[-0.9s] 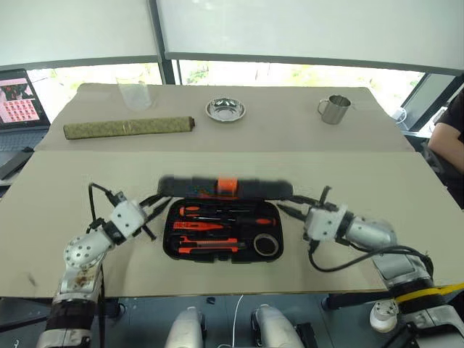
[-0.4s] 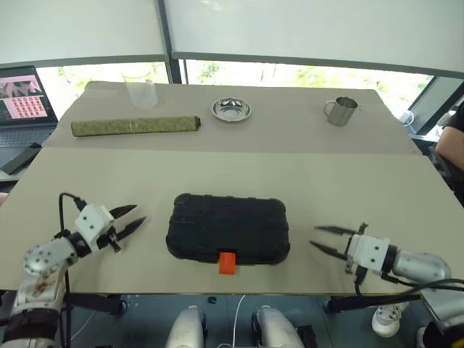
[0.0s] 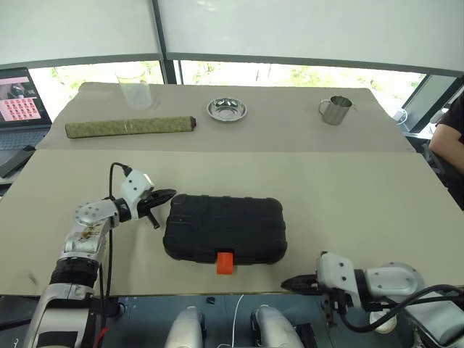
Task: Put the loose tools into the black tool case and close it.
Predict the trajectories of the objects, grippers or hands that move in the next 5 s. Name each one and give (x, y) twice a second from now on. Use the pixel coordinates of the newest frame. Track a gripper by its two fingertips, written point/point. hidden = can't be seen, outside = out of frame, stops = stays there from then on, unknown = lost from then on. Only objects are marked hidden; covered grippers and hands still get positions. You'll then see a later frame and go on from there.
black tool case with orange latch: (225, 229) (228, 219) (228, 215) (227, 215) (226, 215) (225, 215) (224, 214) (223, 215) (222, 214) (219, 214) (216, 214)
left gripper: (176, 191)/(176, 193) (174, 210)/(174, 213) (171, 199)/(172, 202) (206, 200)/(206, 202) (215, 201)/(215, 203) (216, 202)/(216, 204) (216, 205)/(216, 207) (218, 209)/(218, 211) (219, 210)/(219, 212) (205, 207)/(209, 215) (192, 203)/(199, 217)
right gripper: (281, 284)/(281, 286) (260, 240)/(260, 242) (273, 233)/(273, 235) (267, 233)/(267, 236) (262, 236)/(262, 238) (255, 236)/(255, 239) (251, 231)/(251, 233) (257, 234)/(257, 236) (251, 230)/(251, 232) (260, 225)/(258, 232) (269, 220)/(265, 231)

